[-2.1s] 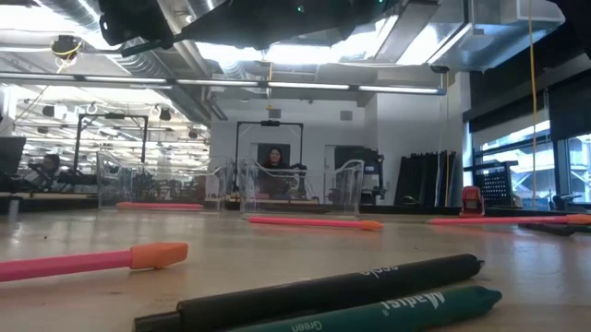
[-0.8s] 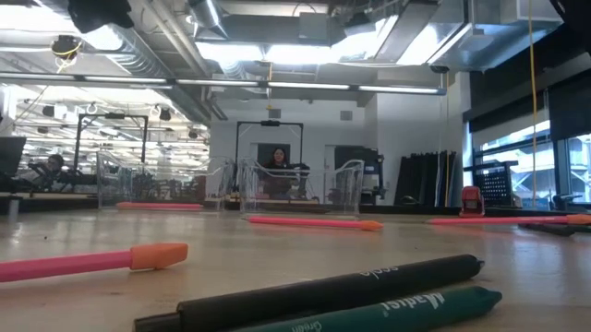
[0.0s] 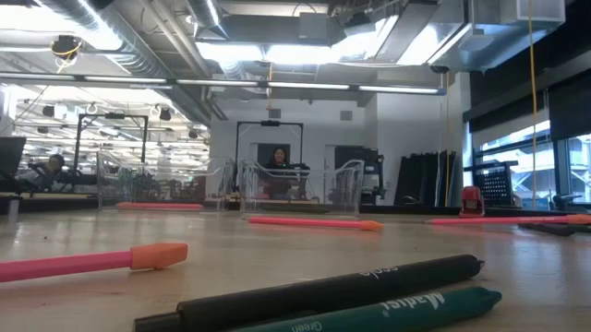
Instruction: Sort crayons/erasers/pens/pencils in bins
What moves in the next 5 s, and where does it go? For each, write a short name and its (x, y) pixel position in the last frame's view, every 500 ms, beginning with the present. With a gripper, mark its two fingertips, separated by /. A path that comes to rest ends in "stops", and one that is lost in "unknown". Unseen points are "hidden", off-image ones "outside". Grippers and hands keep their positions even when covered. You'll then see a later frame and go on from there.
robot's left gripper: outside outside outside outside outside (48, 32)/(50, 17) (42, 36)/(45, 22) (59, 41)/(62, 27) (61, 41)/(63, 28) (63, 42)/(66, 28) (68, 43)/(72, 30)
robot's right gripper: outside outside outside outside outside outside/(502, 1) (367, 34)/(370, 47) (361, 144)/(365, 149) (361, 191)/(362, 193) (364, 211)/(363, 210) (366, 230)/(365, 227)

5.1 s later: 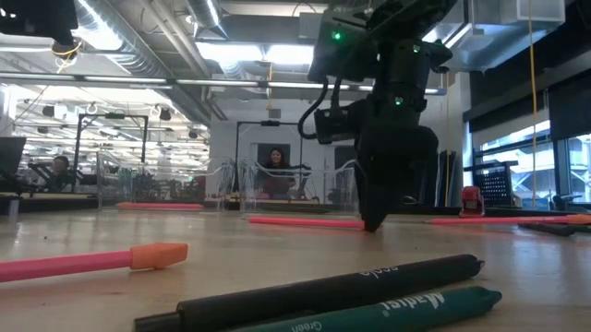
pink pencil with orange eraser cap: (314, 223) (305, 223) (303, 223) (291, 217) (269, 190) (238, 128) (221, 86) (223, 89) stops
robot's left gripper: (68, 43)/(72, 30) (68, 43)/(72, 30) (68, 43)/(72, 30) (69, 43)/(72, 30) (74, 44)/(76, 31) (134, 11)/outside (180, 34)/(174, 29) (189, 77)/(183, 76) (192, 82)/(186, 82) (186, 86)/(181, 87) (183, 92)/(180, 92)
robot's right gripper: (365, 233)/(364, 230) (365, 234)/(364, 233) (366, 235)/(366, 234) (363, 233)/(363, 232) (332, 206)/(332, 206) (287, 133)/(288, 135) (276, 103)/(278, 106) stops

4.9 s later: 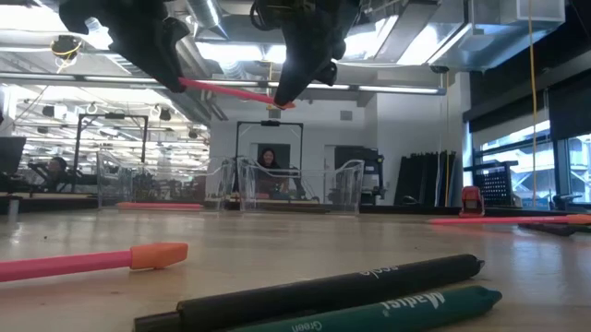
pink pencil with orange eraser cap: (225, 90) (227, 91) (228, 92) (198, 86) (170, 113) (168, 149) (166, 184) (165, 205) stops
robot's left gripper: (184, 92)/(180, 92) (177, 93)/(177, 93) (178, 93)/(177, 93) (153, 83)/(153, 83) (143, 109)/(143, 109) (151, 149)/(152, 149) (153, 175)/(154, 175) (151, 174)/(154, 177) (135, 126)/(140, 126) (99, 95)/(105, 91) (85, 82)/(90, 75)
robot's right gripper: (278, 104)/(279, 107) (279, 104)/(280, 107) (279, 101)/(284, 110) (308, 81)/(311, 92) (303, 71)/(306, 83) (303, 71)/(306, 83) (303, 71)/(306, 83) (303, 71)/(306, 84) (331, 48)/(334, 59) (399, 79)/(400, 87) (462, 109)/(466, 115)

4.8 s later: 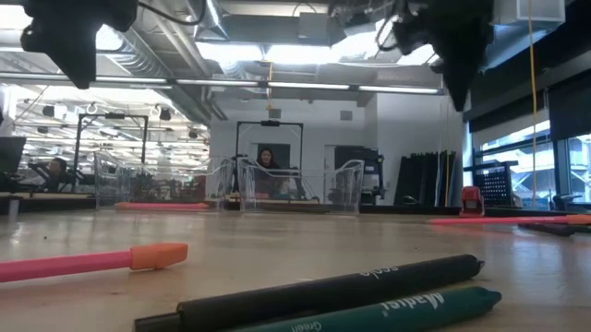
black pen: (316, 294) (316, 294) (316, 294) (316, 294) (316, 294) (316, 294) (316, 294) (316, 294) (316, 294) (321, 279) (323, 271)
green crayon: (374, 316) (374, 316) (374, 316) (374, 316) (374, 316) (374, 316) (374, 316) (419, 319) (430, 320) stops
robot's left gripper: (86, 87)/(91, 82) (88, 79)/(93, 72) (89, 79)/(92, 72) (91, 79)/(91, 72) (91, 79)/(90, 72) (87, 76)/(83, 69) (95, 74)/(91, 68) stops
robot's right gripper: (455, 107)/(458, 112) (431, 50)/(415, 69) (379, 24)/(352, 51) (387, 65)/(347, 98) (394, 40)/(368, 76) (398, 144)/(354, 164) (387, 206)/(339, 215) (450, 290)/(383, 276) (431, 310)/(380, 286) (402, 300)/(390, 293) (373, 285)/(368, 282)

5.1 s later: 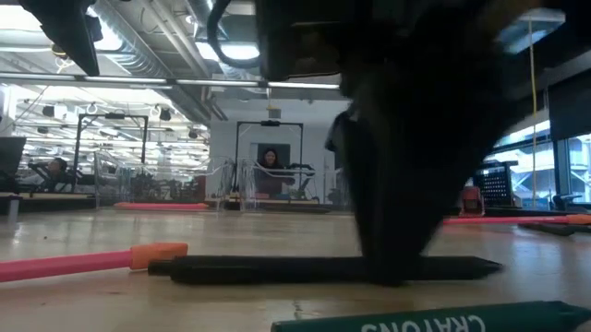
pink pencil with orange eraser cap: (92, 263) (65, 240) (42, 230) (33, 228) stops
black pen: (323, 269) (279, 208) (256, 117) (280, 114) (293, 136) (302, 164) (309, 186) (305, 190) (299, 207) stops
robot's left gripper: (95, 74)/(91, 68) (95, 74)/(91, 68) (95, 75)/(91, 68) (112, 73)/(111, 68) (154, 68)/(158, 66) (159, 72)/(165, 70) (159, 72)/(165, 71) (159, 72)/(165, 70) (153, 78)/(159, 75) (123, 86)/(130, 80) (84, 122)/(91, 115)
robot's right gripper: (360, 275)/(356, 272) (314, 211)/(313, 212) (276, 120)/(277, 123) (290, 107)/(291, 108) (312, 137)/(313, 137) (314, 174)/(315, 173) (317, 184)/(318, 184) (314, 183)/(315, 182) (310, 172)/(313, 170) (292, 97)/(292, 103) outside/(298, 9)

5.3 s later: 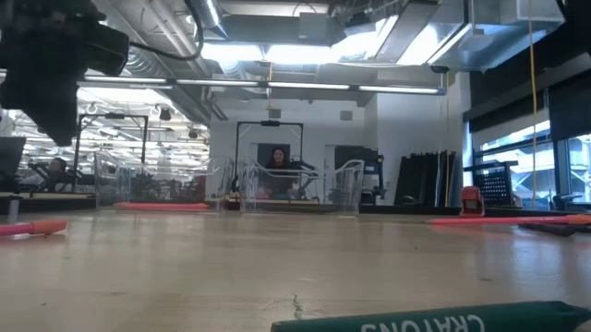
pink pencil with orange eraser cap: (32, 228) (32, 228) (32, 228) (32, 228) (32, 227) (36, 204) (64, 165) (105, 125) (174, 119) (182, 135) (170, 165)
robot's left gripper: (68, 144)/(72, 137) (48, 133)/(53, 124) (56, 193)/(61, 189) (50, 223)/(56, 223) (48, 239)/(52, 240) (51, 232)/(51, 232) (121, 126)/(121, 125) (165, 109)/(166, 109) (211, 91)/(211, 90) (213, 98)/(213, 98) (210, 145)/(210, 145)

